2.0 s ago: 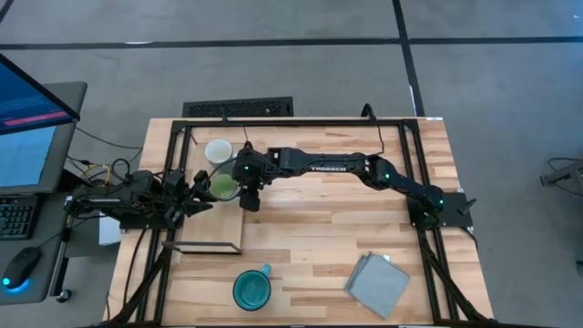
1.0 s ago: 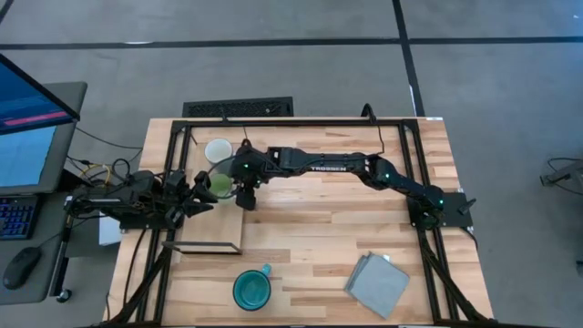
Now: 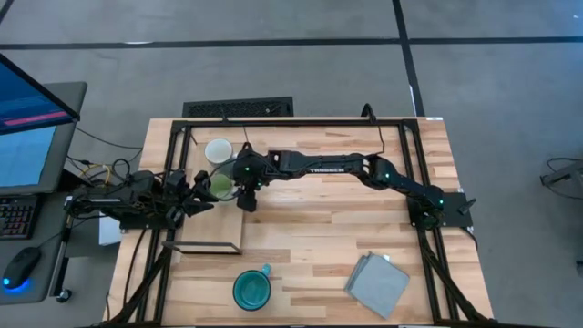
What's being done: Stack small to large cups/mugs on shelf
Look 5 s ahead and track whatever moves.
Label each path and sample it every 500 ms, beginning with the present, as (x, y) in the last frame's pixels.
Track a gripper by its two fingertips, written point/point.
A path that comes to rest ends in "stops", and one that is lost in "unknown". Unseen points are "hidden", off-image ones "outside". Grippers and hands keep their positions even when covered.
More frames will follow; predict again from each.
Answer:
robot's left gripper: (218, 201)/(215, 206) (218, 200)/(215, 206) (218, 200)/(215, 206) (218, 200)/(215, 206) (218, 200)/(215, 206) (217, 204)/(214, 209) (213, 212)/(208, 217) (168, 222)/(160, 227) (150, 212)/(143, 218) (170, 207)/(165, 213) (171, 207)/(166, 213)
robot's right gripper: (234, 195)/(235, 185) (232, 194)/(234, 184) (232, 194)/(234, 184) (237, 197)/(238, 186) (257, 200)/(259, 189) (276, 199)/(279, 187) (266, 186)/(269, 173) (250, 185)/(256, 172) (263, 217)/(266, 203) (264, 251)/(267, 236) (254, 266)/(258, 252)

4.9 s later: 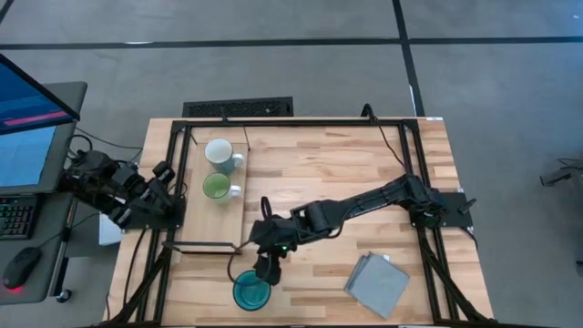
large teal mug: (252, 289) (252, 289) (253, 288) (253, 288) (249, 291) (252, 293) (253, 293) (253, 290) (255, 272) (260, 252) (263, 248)
robot's right gripper: (254, 266)/(258, 252) (253, 270)/(259, 256) (255, 276)/(260, 263) (259, 283)/(265, 270) (259, 282)/(262, 273) (259, 280)/(261, 276) (258, 277)/(259, 276) (259, 272)/(259, 272) (260, 258)/(260, 258) (268, 235)/(269, 234) (276, 232)/(276, 231)

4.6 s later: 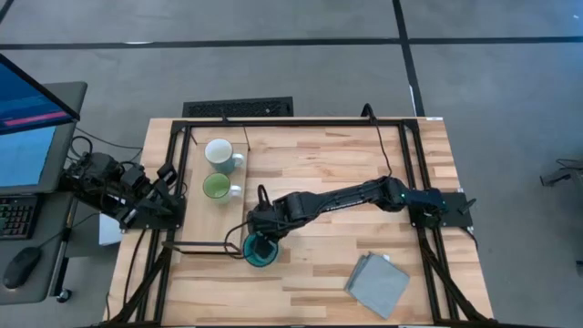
robot's left gripper: (177, 207)/(172, 213) (177, 207)/(172, 213) (177, 207)/(172, 213) (177, 207)/(172, 213) (177, 207)/(172, 213) (179, 206)/(174, 212) (185, 196)/(181, 202) (185, 194)/(181, 201) stops
robot's right gripper: (270, 233)/(270, 232) (275, 233)/(277, 232) (276, 237)/(278, 236) (275, 240)/(281, 234) (271, 232)/(278, 224) (276, 220)/(277, 210) (288, 229)/(283, 219) (289, 236)/(284, 226) (283, 237)/(279, 228) (284, 242)/(279, 233) (285, 247)/(280, 238)

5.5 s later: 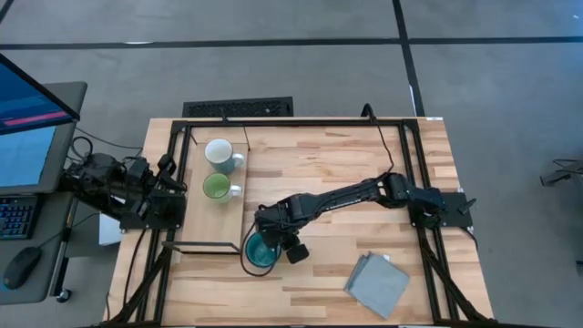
large teal mug: (264, 248) (263, 244) (261, 240) (256, 231) (250, 220) (244, 217) (241, 215) (239, 213) (238, 212) (238, 216) (238, 220)
robot's right gripper: (283, 245)/(280, 239) (282, 245)/(280, 239) (279, 237)/(277, 232) (279, 233)/(278, 227) (269, 223)/(269, 217) (262, 220)/(262, 214) (259, 220)/(259, 214) (258, 219)/(257, 214) (255, 217)/(255, 211) (254, 219)/(254, 214) (255, 224)/(255, 219)

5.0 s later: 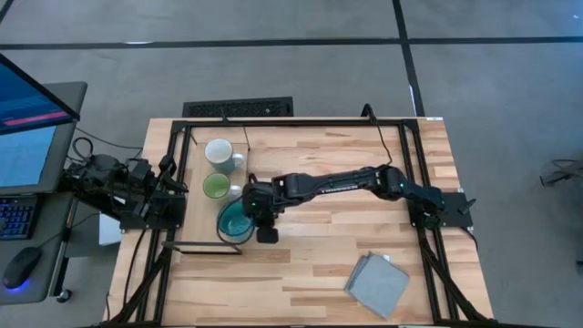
large teal mug: (238, 220) (235, 220) (231, 223) (230, 223) (229, 224) (228, 224) (227, 224) (224, 224) (220, 225) stops
robot's right gripper: (255, 224)/(255, 219) (252, 224)/(252, 218) (248, 230)/(248, 224) (246, 227)/(246, 221) (246, 228)/(245, 222) (245, 228)/(245, 222) (245, 228)/(244, 222) (241, 226)/(240, 220) (238, 228)/(237, 221) (234, 228)/(233, 222) (232, 229)/(231, 219)

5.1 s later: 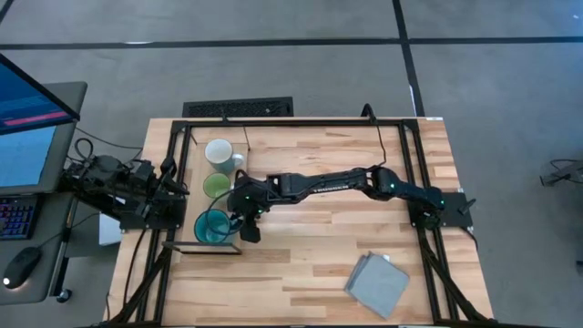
robot's right gripper: (232, 229)/(231, 219) (229, 230)/(229, 220) (229, 231)/(229, 221) (230, 234)/(230, 224) (230, 235)/(230, 225) (230, 235)/(231, 225) (237, 234)/(239, 224) (239, 239)/(240, 230) (239, 239)/(240, 230) (252, 239)/(254, 230) (251, 204)/(253, 194)

